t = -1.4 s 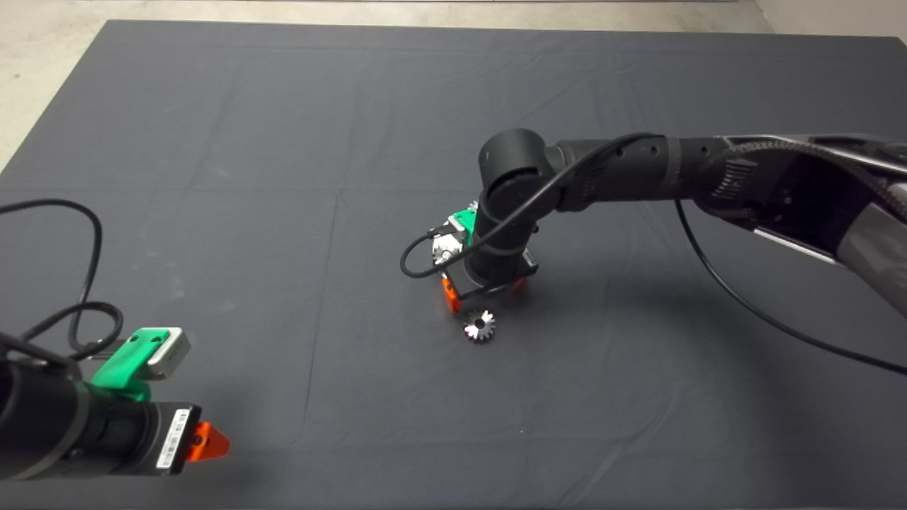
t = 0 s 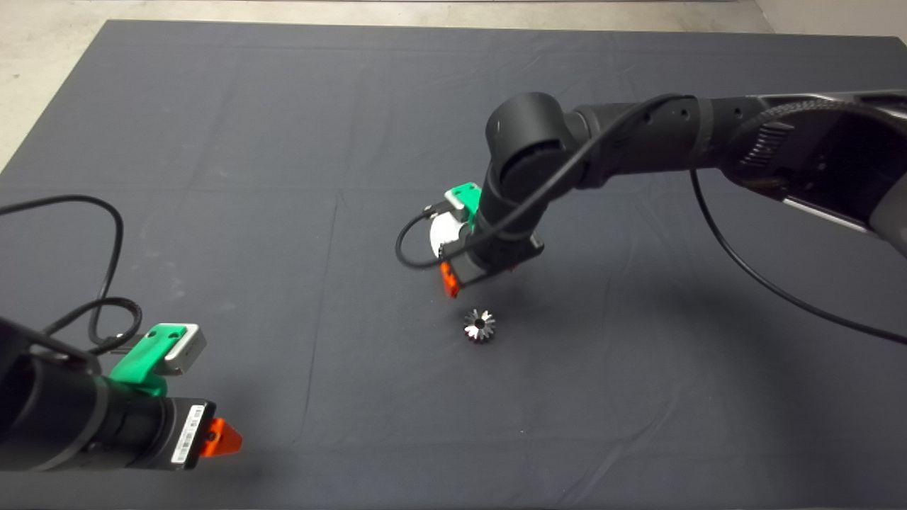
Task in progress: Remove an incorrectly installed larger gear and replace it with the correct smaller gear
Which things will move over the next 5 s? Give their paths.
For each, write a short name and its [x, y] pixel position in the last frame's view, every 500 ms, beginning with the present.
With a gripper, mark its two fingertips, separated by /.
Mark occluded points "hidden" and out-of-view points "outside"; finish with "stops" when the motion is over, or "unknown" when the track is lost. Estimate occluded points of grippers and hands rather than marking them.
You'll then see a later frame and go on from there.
larger steel gear: hidden hidden hidden [510, 238] [510, 238] [510, 238] [510, 238] [510, 238] [510, 238] [508, 217] [520, 180]
left gripper: [242, 439]/[240, 448] [243, 435]/[241, 444] [244, 431]/[241, 440] [245, 428]/[242, 436] [246, 428]/[243, 436] [248, 428]/[245, 436] [250, 428]/[247, 436] [251, 427]/[248, 436] [252, 427]/[249, 435] [257, 422]/[254, 431] [266, 415]/[264, 423]
right gripper: [453, 296]/[512, 272] [461, 279]/[518, 255] [468, 262]/[525, 238] [475, 247]/[532, 223] [480, 248]/[536, 227] [484, 251]/[537, 231] [484, 254]/[534, 234] [488, 254]/[531, 236] [492, 252]/[527, 236] [491, 229]/[524, 214] [498, 192]/[537, 176]

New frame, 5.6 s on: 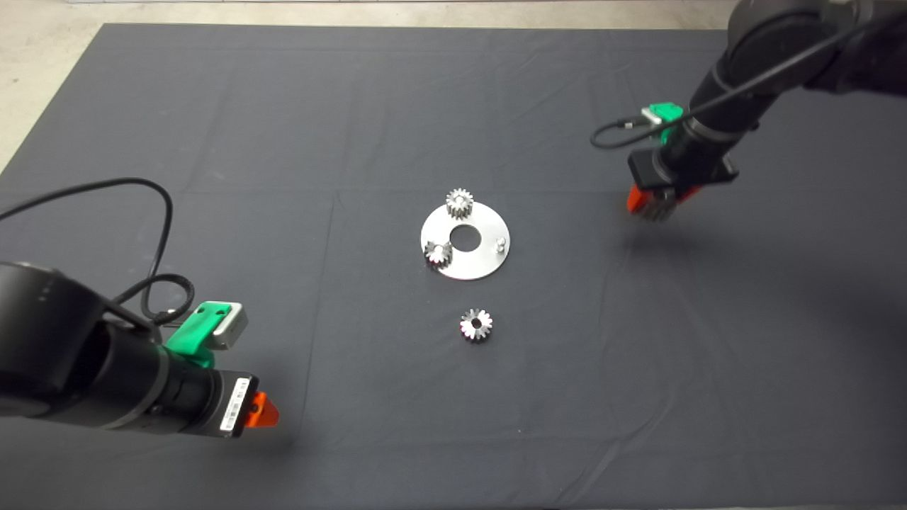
larger steel gear: [656, 204] [648, 266] [638, 276] [633, 283] stops
right gripper: [632, 213]/[675, 201] [626, 271]/[667, 263] [616, 281]/[658, 272] [605, 284]/[657, 271] [539, 266]/[602, 242] [462, 290]/[521, 260] [449, 319]/[507, 292] [450, 320]/[507, 296] [447, 325]/[505, 300] [445, 329]/[503, 304] [446, 340]/[505, 316]

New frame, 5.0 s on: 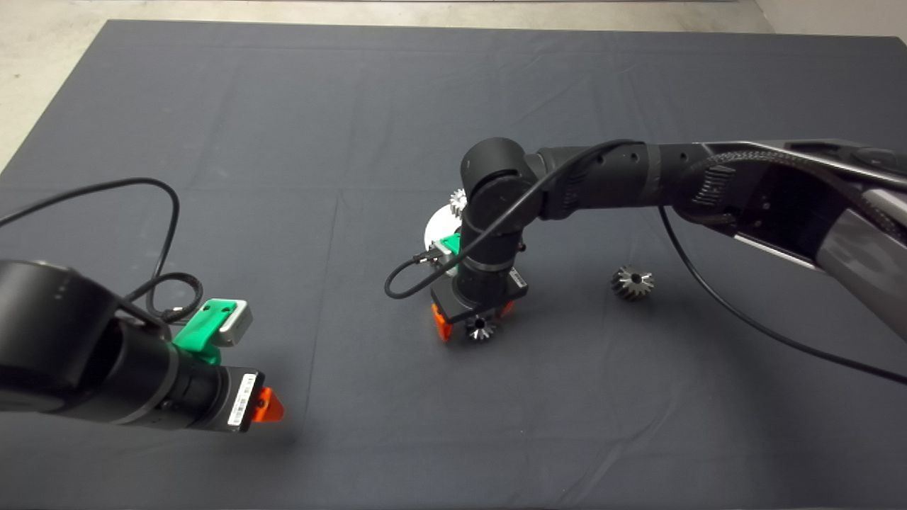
right gripper: [446, 340]/[505, 316] [446, 337]/[501, 312] [447, 340]/[500, 316] [448, 343]/[499, 320] [450, 345]/[498, 324] [452, 337]/[494, 319] [453, 329]/[490, 314] stops

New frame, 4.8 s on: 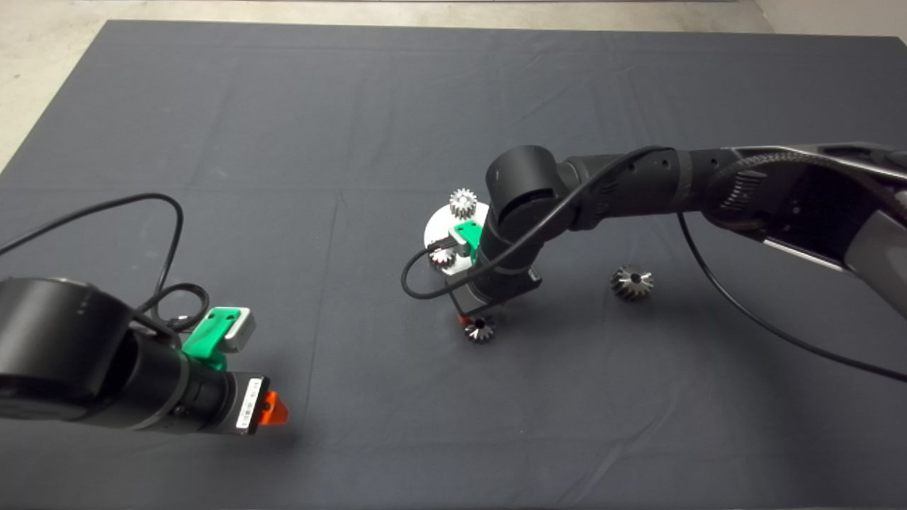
right gripper: [463, 324]/[496, 309] [451, 330]/[487, 314] [454, 335]/[489, 319] [456, 338]/[492, 322] [456, 338]/[492, 322] [455, 337]/[491, 322] [452, 338]/[488, 322] [453, 342]/[489, 325] [460, 350]/[495, 331] stops

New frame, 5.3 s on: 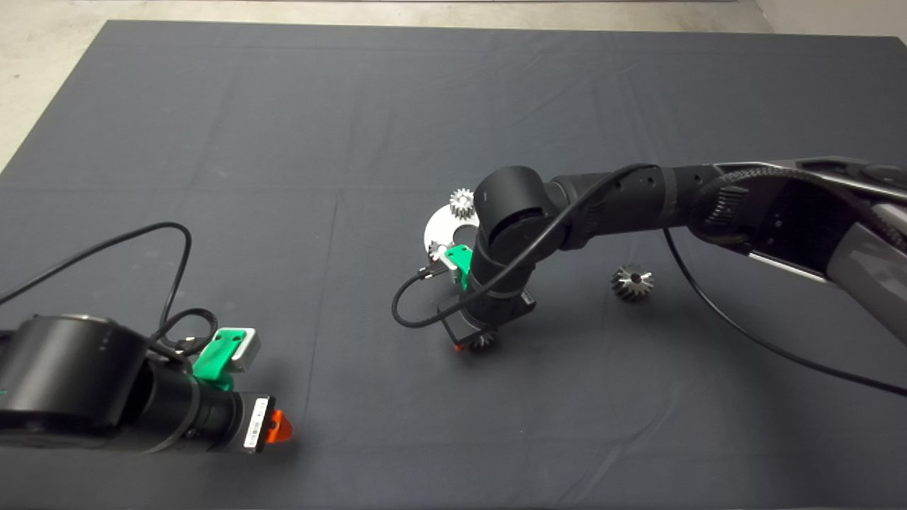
smaller steel gear: [480, 336] [480, 337] [480, 337] [480, 337] [479, 335] [478, 313] [489, 276] [520, 248] [525, 214] [516, 222] [512, 226]
left gripper: [293, 428]/[291, 436] [293, 432]/[291, 441] [293, 434]/[291, 443] [293, 436]/[291, 445] [293, 438]/[291, 446] [293, 440]/[291, 448] [288, 446]/[285, 454] [272, 462]/[269, 470] [273, 462]/[270, 471] stops
right gripper: [458, 350]/[493, 333] [462, 352]/[493, 335] [463, 353]/[493, 336] [463, 353]/[493, 336] [463, 351]/[492, 334] [463, 328]/[491, 311] [475, 288]/[503, 271] [505, 260]/[536, 244] [507, 224]/[540, 211] [498, 233]/[531, 222] [494, 238]/[526, 227]

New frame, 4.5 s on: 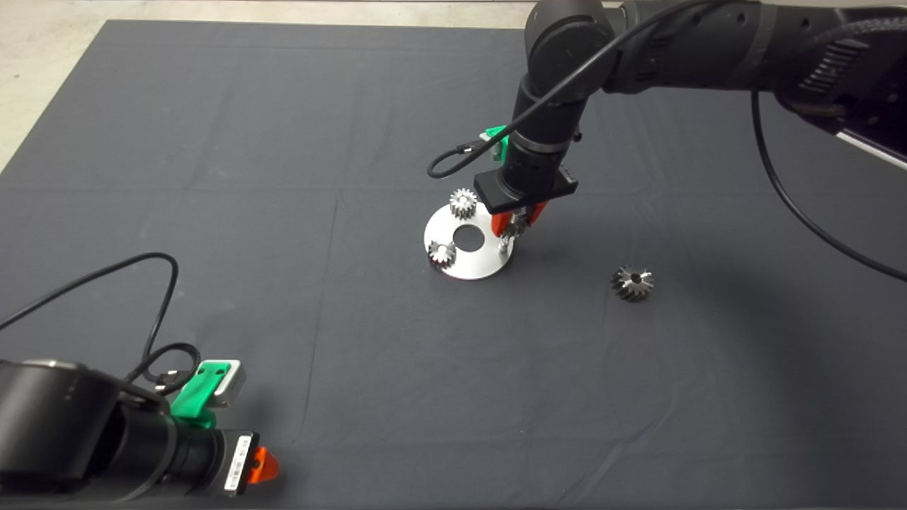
left gripper: [278, 465]/[275, 473] [280, 464]/[277, 472] [282, 463]/[279, 471] [283, 462]/[281, 470] [284, 463]/[281, 471] [287, 467]/[284, 476] [295, 460]/[292, 469] stops
right gripper: [497, 234]/[530, 222] [494, 238]/[526, 227] [490, 242]/[522, 232] [486, 246]/[519, 237] [486, 246]/[519, 236] [486, 246]/[519, 235] [492, 254]/[523, 239] [498, 255]/[530, 241] [497, 246]/[528, 233] [493, 238]/[523, 226] [490, 236]/[520, 224]

